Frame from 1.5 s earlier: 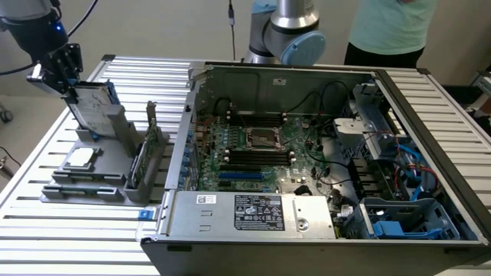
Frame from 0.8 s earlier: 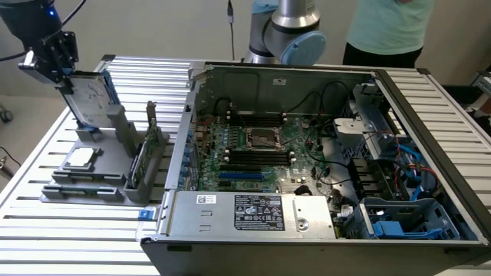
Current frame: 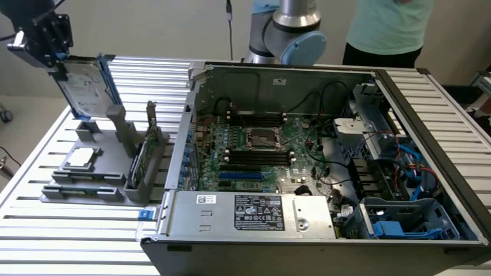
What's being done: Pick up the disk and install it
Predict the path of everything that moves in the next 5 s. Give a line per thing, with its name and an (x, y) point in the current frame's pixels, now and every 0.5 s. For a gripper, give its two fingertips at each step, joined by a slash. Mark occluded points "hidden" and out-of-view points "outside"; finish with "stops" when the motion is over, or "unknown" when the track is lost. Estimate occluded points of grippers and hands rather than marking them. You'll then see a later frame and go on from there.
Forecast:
hard disk in blue caddy: (88, 88) (91, 79) (94, 70) (97, 61) (105, 49) (114, 42) (124, 37) (136, 35) (148, 33) (161, 33) (173, 32)
gripper: (71, 76)/(66, 83) (70, 67)/(64, 73) (71, 56)/(66, 63) (77, 46)/(72, 53) (84, 35)/(79, 41) (92, 23)/(86, 30) (103, 18)/(98, 24) (116, 16)/(111, 22) (128, 14)/(124, 21) (141, 13)/(137, 19) (154, 12)/(150, 18)

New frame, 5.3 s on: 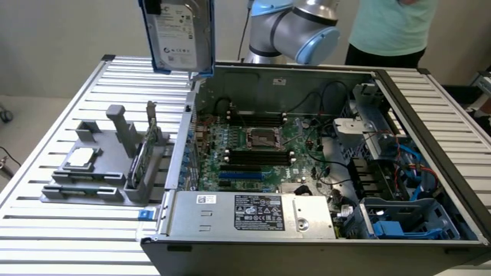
hard disk in blue caddy: (180, 33) (194, 35) (205, 39) (216, 41) (220, 45) (226, 49) (236, 51) (250, 52) (264, 54) (280, 56) (296, 59)
gripper: (161, 12)/(158, 19) (174, 14)/(171, 21) (187, 17)/(185, 24) (197, 21)/(195, 28) (201, 27)/(199, 34) (205, 33)/(203, 41) (217, 34)/(216, 42) (232, 36)/(231, 44) (246, 38)/(246, 46) (261, 40)/(262, 48) (277, 43)/(278, 51)

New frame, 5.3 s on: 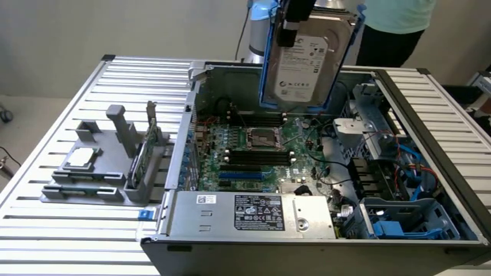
hard disk in blue caddy: (306, 61) (322, 65) (335, 71) (346, 80) (354, 91) (367, 101) (380, 112) (393, 123) (405, 133) (415, 142) (425, 150)
gripper: (286, 45)/(288, 53) (301, 49)/(304, 58) (313, 55)/(316, 65) (323, 63)/(327, 73) (331, 74)/(335, 85) (337, 87)/(342, 99) (349, 97)/(355, 110) (363, 107)/(369, 121) (378, 117)/(386, 133) (394, 128)/(402, 144) (409, 136)/(419, 152)

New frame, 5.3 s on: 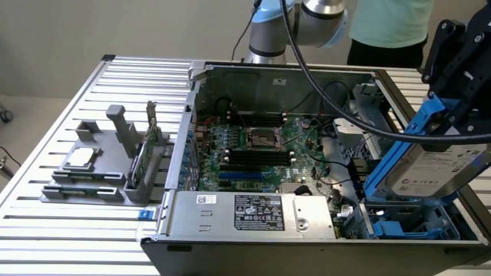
hard disk in blue caddy: (430, 156) (432, 160) (433, 164) (434, 167) (434, 169) (433, 171) (432, 174) (430, 176) (429, 178) stops
gripper: (419, 139)/(428, 156) (425, 147)/(435, 163) (424, 149)/(434, 166) (425, 151)/(435, 167) (426, 152)/(436, 168) (425, 154)/(434, 170) (423, 156)/(432, 173) (421, 159)/(430, 175) (419, 161)/(429, 177) stops

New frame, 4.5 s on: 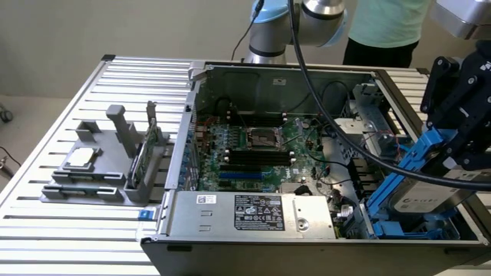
hard disk in blue caddy: (427, 179) (426, 179) (425, 180) (424, 180) (423, 180) (422, 182) (420, 183) (417, 186) (415, 189) (412, 193) (409, 196)
gripper: (418, 162)/(427, 179) (417, 163)/(426, 179) (415, 163)/(425, 180) (414, 163)/(423, 179) (413, 162)/(422, 178) (412, 164)/(421, 179) (411, 166)/(419, 182) (409, 167)/(417, 183) (406, 170)/(415, 186) (402, 173)/(410, 189) (398, 176)/(406, 192)

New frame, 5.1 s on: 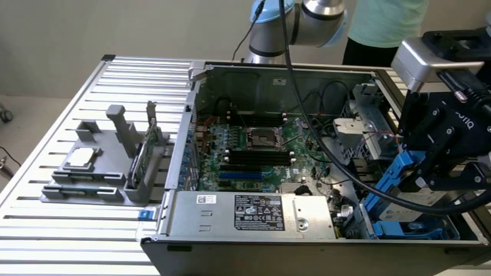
hard disk in blue caddy: (408, 196) (405, 200) (402, 204) (399, 207) (396, 211) (393, 217) (390, 222) (387, 226) stops
gripper: (397, 177)/(405, 192) (394, 180)/(401, 195) (390, 183)/(397, 199) (387, 187)/(394, 202) (385, 188)/(391, 204) (383, 185)/(393, 209) (383, 184)/(393, 208) (384, 183)/(395, 207) (388, 183)/(398, 204) (394, 187)/(399, 197) (394, 187)/(399, 197)

